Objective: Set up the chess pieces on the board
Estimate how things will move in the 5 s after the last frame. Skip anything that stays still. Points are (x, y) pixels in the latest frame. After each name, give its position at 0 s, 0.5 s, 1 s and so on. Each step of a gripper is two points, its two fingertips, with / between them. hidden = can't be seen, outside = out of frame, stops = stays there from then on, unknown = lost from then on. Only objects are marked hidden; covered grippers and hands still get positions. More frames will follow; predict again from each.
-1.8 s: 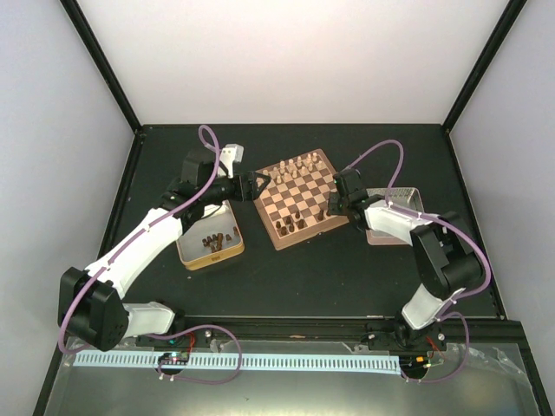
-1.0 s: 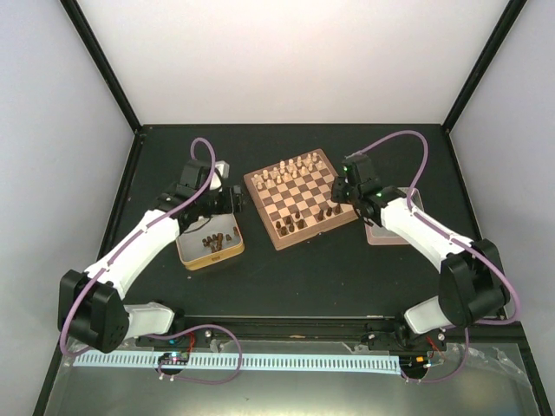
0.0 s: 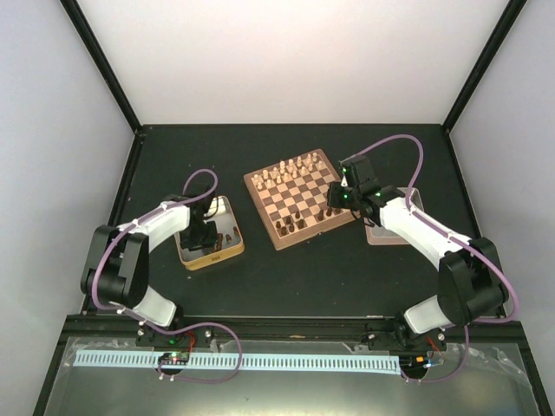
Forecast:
left gripper: (204, 239)/(206, 247) (205, 236)/(207, 241) (216, 217)/(217, 222) (267, 197)/(267, 201) (275, 199)/(274, 203) (279, 202)/(277, 207) (223, 197)/(224, 204) (214, 195)/(217, 203) stops
right gripper: (330, 196)/(330, 205) (330, 196)/(330, 205) (332, 197)/(333, 206) (342, 199)/(341, 209) (337, 193)/(337, 203) (331, 186)/(333, 196) (282, 191)/(285, 200) (276, 200)/(279, 207) (277, 203)/(279, 207) (333, 193)/(334, 197) (343, 199)/(344, 203)

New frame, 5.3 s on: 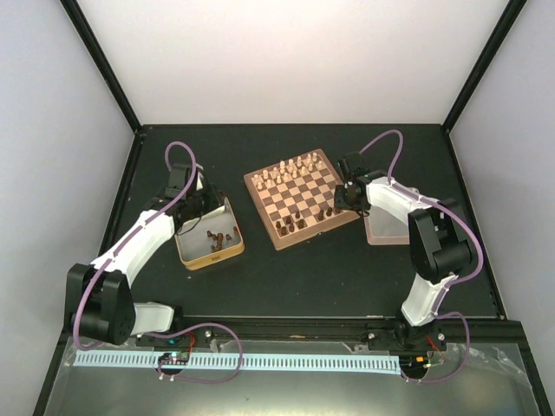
dark pawn: (209, 234) (209, 234) (209, 234) hidden hidden hidden hidden hidden hidden hidden (304, 211)
left gripper: (219, 194)/(222, 202) (212, 215)/(215, 223) (208, 229)/(211, 235) (210, 224)/(213, 228) (239, 208)/(240, 211) (287, 202)/(286, 205) (307, 206)/(306, 210) (307, 210)/(305, 214) (307, 209)/(304, 214) (304, 209)/(300, 215) (300, 210)/(297, 217)
right gripper: (344, 203)/(346, 207) (341, 189)/(343, 196) (339, 181)/(340, 190) (339, 182)/(340, 191) (339, 186)/(341, 194) (343, 191)/(344, 200) (348, 194)/(349, 203) stops

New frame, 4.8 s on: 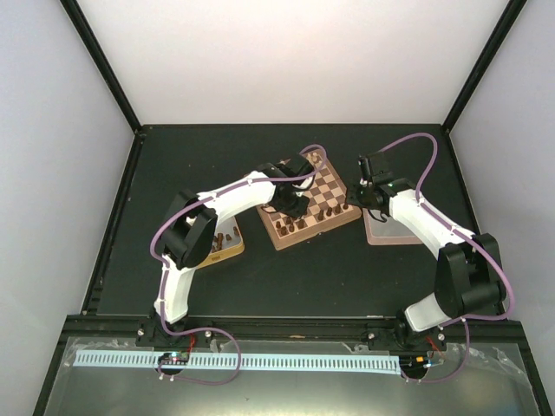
left gripper: (300, 210)/(297, 217) (300, 210)/(297, 217) (300, 210)/(297, 217) (300, 210)/(297, 217) (302, 209)/(298, 216) (300, 210)/(297, 217) (297, 213)/(294, 219) (297, 214)/(294, 219) (299, 212)/(295, 218) (276, 194)/(275, 202) (217, 228)/(218, 236)

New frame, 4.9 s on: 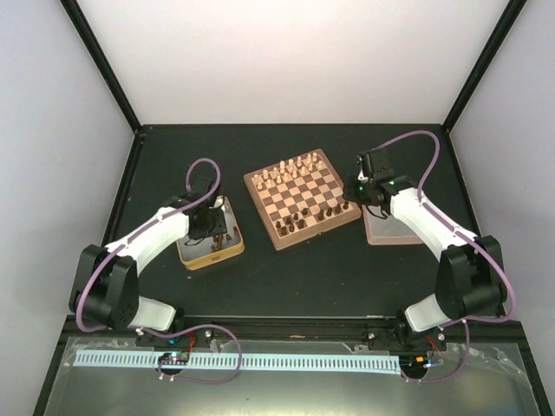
dark pawn: (214, 237) hidden hidden hidden hidden hidden (314, 208) stops
left gripper: (218, 227)/(219, 235) (214, 236)/(215, 240) (228, 214)/(228, 218) (280, 186)/(280, 189) (323, 194)/(322, 197) (318, 201)/(316, 205) (316, 204)/(313, 210) (309, 192)/(305, 199) (240, 219)/(239, 226) (232, 229)/(231, 236) (229, 234)/(228, 238)
right gripper: (345, 191)/(346, 199) (343, 191)/(344, 199) (345, 192)/(345, 200) (351, 198)/(351, 207) (355, 206)/(354, 214) (354, 207)/(353, 216) (354, 208)/(353, 217) (354, 206)/(353, 215) (349, 192)/(349, 201) (347, 189)/(347, 198) (346, 188)/(346, 197)

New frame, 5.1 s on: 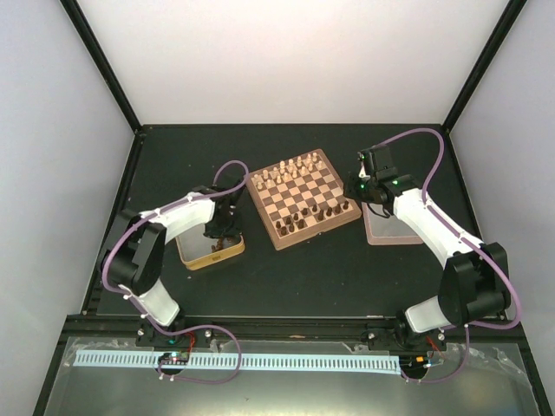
dark pawn: (228, 237) hidden hidden (275, 206) (275, 206) (275, 206) hidden hidden (323, 205) stops
left gripper: (229, 235)/(228, 238) (251, 196)/(251, 200) (247, 195)/(248, 200) (243, 194)/(244, 201) (230, 199)/(232, 207) (226, 204)/(228, 211) (226, 204)/(228, 211) (226, 204)/(228, 211) (226, 205)/(228, 213) (222, 215)/(224, 222) (218, 224)/(220, 232)
right gripper: (346, 188)/(346, 197) (339, 185)/(340, 193) (312, 187)/(314, 196) (285, 190)/(288, 199) (269, 198)/(273, 205) (272, 202)/(275, 208) (279, 203)/(281, 208) (303, 203)/(304, 206) (323, 201)/(324, 205) (323, 193)/(325, 199) (323, 186)/(326, 193)

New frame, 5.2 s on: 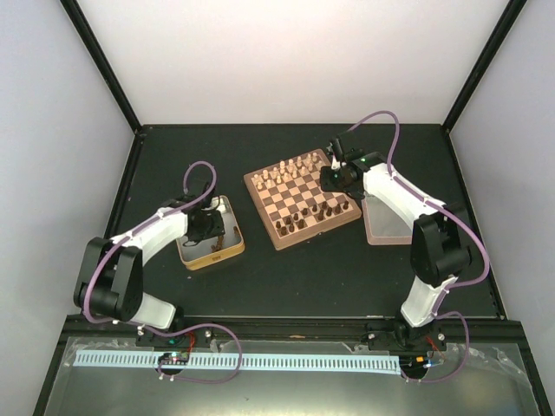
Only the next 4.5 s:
tall dark king: (219, 242) (219, 242) (220, 224) (247, 194) (265, 175) (267, 175) (266, 175) (277, 173) (298, 192) (310, 216)
left gripper: (216, 229)/(219, 237) (218, 236)/(222, 239) (218, 218)/(222, 220) (247, 188)/(248, 194) (267, 169)/(265, 176) (269, 168)/(267, 176) (267, 169)/(265, 177) (266, 170)/(263, 185) (253, 178)/(255, 191) (239, 187)/(244, 196)
right gripper: (323, 182)/(326, 190) (322, 181)/(324, 189) (313, 184)/(315, 193) (280, 182)/(281, 191) (261, 180)/(261, 188) (266, 179)/(266, 185) (268, 177)/(268, 182) (277, 173)/(278, 177) (297, 190)/(298, 194) (308, 212)/(310, 216)

